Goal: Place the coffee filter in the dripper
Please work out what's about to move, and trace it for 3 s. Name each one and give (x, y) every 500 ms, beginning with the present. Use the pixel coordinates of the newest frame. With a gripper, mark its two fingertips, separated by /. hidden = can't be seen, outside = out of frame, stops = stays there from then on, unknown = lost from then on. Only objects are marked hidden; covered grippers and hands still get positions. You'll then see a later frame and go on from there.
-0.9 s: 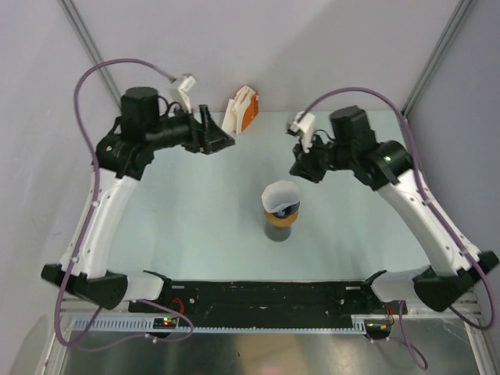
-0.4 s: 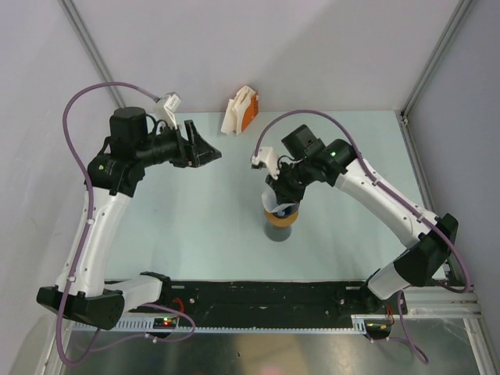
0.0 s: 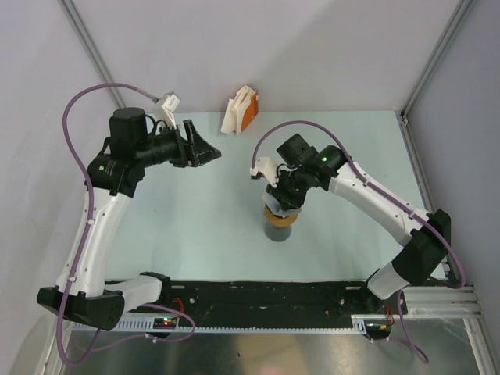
robot's left gripper: (205, 152)/(220, 152) (206, 152)/(220, 152) (205, 151)/(220, 152) (207, 150)/(222, 151) (228, 165)/(239, 170) (231, 171)/(245, 178) (174, 143)/(196, 145)
robot's right gripper: (283, 209)/(283, 207) (281, 211)/(282, 206) (279, 210)/(280, 205) (276, 200)/(278, 192) (287, 210)/(290, 201) (287, 215)/(291, 201) (327, 185)/(348, 163)

